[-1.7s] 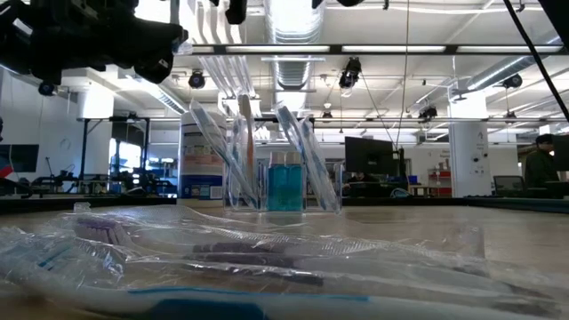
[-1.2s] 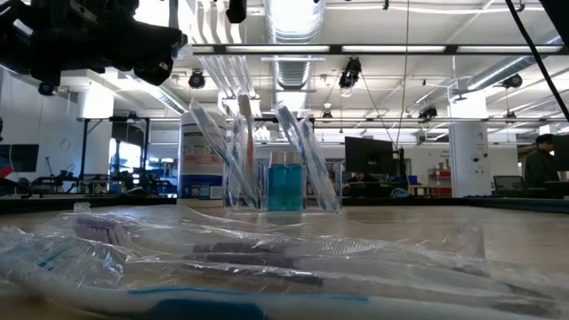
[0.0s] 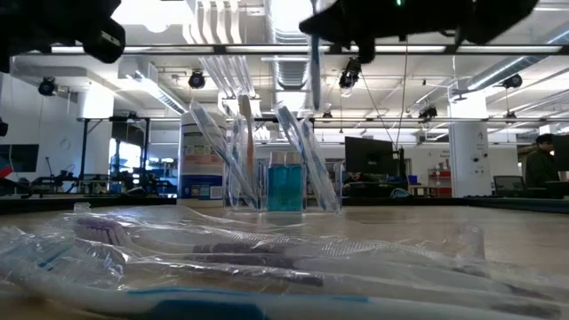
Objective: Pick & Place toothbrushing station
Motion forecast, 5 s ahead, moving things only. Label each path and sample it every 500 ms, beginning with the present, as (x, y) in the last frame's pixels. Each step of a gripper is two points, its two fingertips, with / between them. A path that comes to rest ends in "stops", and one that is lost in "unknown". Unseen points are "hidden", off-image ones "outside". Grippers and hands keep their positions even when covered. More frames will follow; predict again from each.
wrapped blue toothbrush: (316, 51) (319, 106) (321, 152) stops
robot's left gripper: (124, 11)/(122, 10) (125, 17)/(121, 14) (125, 22)/(122, 20) (125, 22)/(121, 20) (124, 22)/(121, 20) (124, 22)/(121, 20) (122, 23)/(119, 21) (122, 18)/(119, 15) stops
robot's right gripper: (298, 27)/(299, 28) (305, 97)/(305, 97) (308, 129)/(308, 130) (308, 144)/(309, 144) (306, 131)/(315, 135) (310, 63)/(325, 73) outside outside outside (392, 123)/(373, 159) (345, 196)/(341, 201)

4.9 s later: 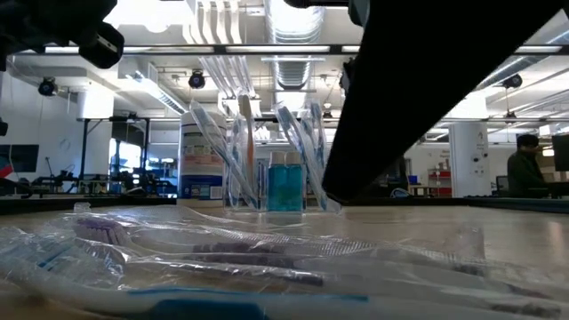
wrapped purple toothbrush: (274, 250) (274, 250) (274, 250) (264, 246) (252, 196) (262, 17) (265, 2) (232, 2) (205, 0) stops
robot's left gripper: (121, 14)/(118, 11) (121, 15)/(118, 12) (121, 15)/(118, 12) (121, 15)/(118, 12) (121, 15)/(118, 12) (121, 15)/(118, 12) (130, 20)/(127, 18) (168, 6)/outside outside outside outside
robot's right gripper: (347, 196)/(343, 202) (320, 197)/(321, 200) (307, 194)/(309, 199) (339, 242)/(339, 240) (329, 201)/(329, 201) (313, 2)/(313, 3) outside outside outside outside outside

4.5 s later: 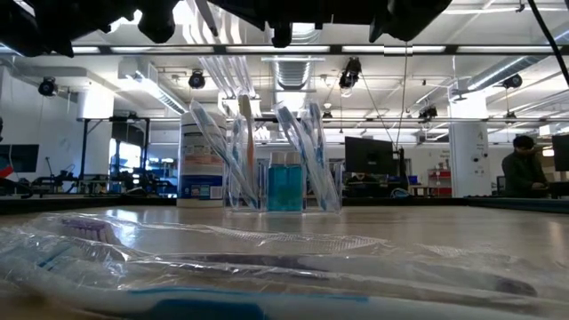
wrapped purple toothbrush: (201, 0) (200, 0) (200, 0) (188, 3) (173, 40) (170, 81) (198, 90) (227, 101) (237, 116) (244, 131) (251, 146)
robot's left gripper: outside outside outside outside (177, 14)/(176, 12) (174, 68)/(173, 66) (205, 77)/(205, 77) (231, 89)/(231, 88) (248, 115)/(248, 114) (250, 139)/(251, 138) (250, 137)/(251, 135)
robot's right gripper: outside outside outside outside outside (280, 26)/(280, 27) (305, 61)/(305, 61) (320, 62)/(320, 62) stops

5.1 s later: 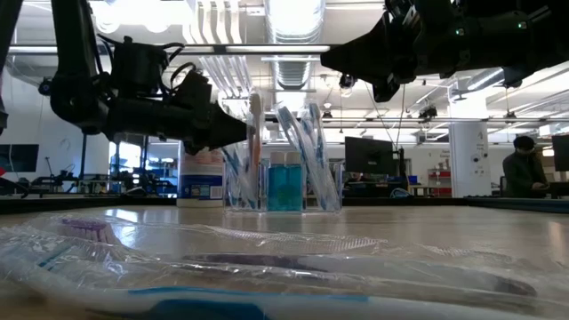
wrapped purple toothbrush: (252, 149) (259, 154) stops
wrapped purple toothbrush: (293, 263) (293, 263) (293, 263) (293, 263) (293, 263) (293, 263) (287, 261) (278, 258) (270, 256) (290, 128) (311, 2)
robot's left gripper: (249, 134)/(252, 131) (239, 90)/(239, 81) (181, 40)/(175, 31) (136, 39)/(136, 39) (133, 64)/(133, 64) stops
robot's right gripper: (319, 61)/(319, 61) (319, 62)/(319, 63) (320, 59)/(320, 60) (320, 59)/(320, 59) (314, 41)/(314, 41) (313, 64)/(313, 64) (230, 61)/(239, 82) (244, 184)/(269, 209) (328, 287)/(329, 275) (287, 165)/(288, 166) outside

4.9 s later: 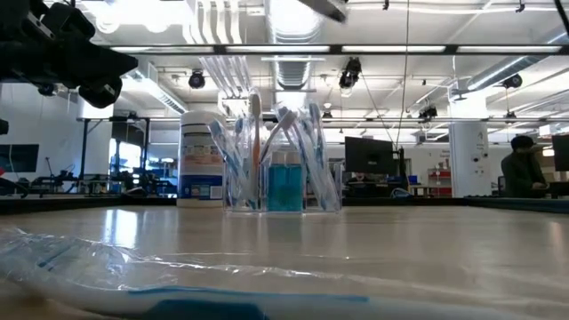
wrapped purple toothbrush: (311, 2) hidden (427, 2) (403, 9) (319, 3) (244, 0) (204, 0) (204, 0) (204, 0) (204, 0) (212, 27)
robot's left gripper: (133, 67)/(132, 66) (133, 68)/(132, 67) (135, 69)/(134, 68) (136, 69)/(136, 69) (150, 29)/(149, 28) (174, 29)/(165, 17) (187, 16)/outside outside outside outside outside
robot's right gripper: outside outside outside (412, 25)/(412, 26) outside outside outside outside outside outside outside

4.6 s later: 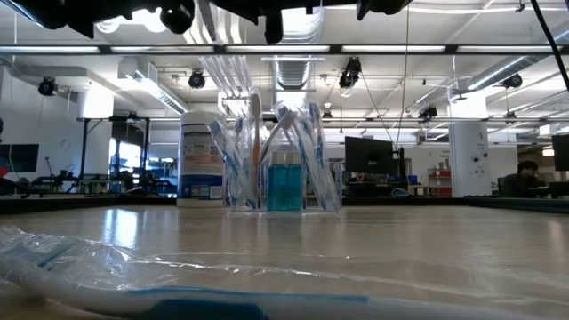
wrapped purple toothbrush: (204, 0) (214, 34) (225, 67) (234, 100) (241, 127) (246, 149) stops
robot's left gripper: outside (186, 6)/(185, 4) (214, 74)/(214, 73) (241, 97)/(241, 96) (248, 130)/(249, 129) (250, 152)/(251, 151) (249, 159)/(249, 159) (245, 139)/(251, 135) (236, 75)/(234, 64) (164, 42)/(162, 39) (137, 40)/(137, 40)
robot's right gripper: outside outside (301, 42)/(301, 42) (309, 49)/(309, 49) (309, 49)/(309, 49) (309, 49)/(309, 49) (309, 49)/(309, 50) (310, 51)/(310, 51) stops

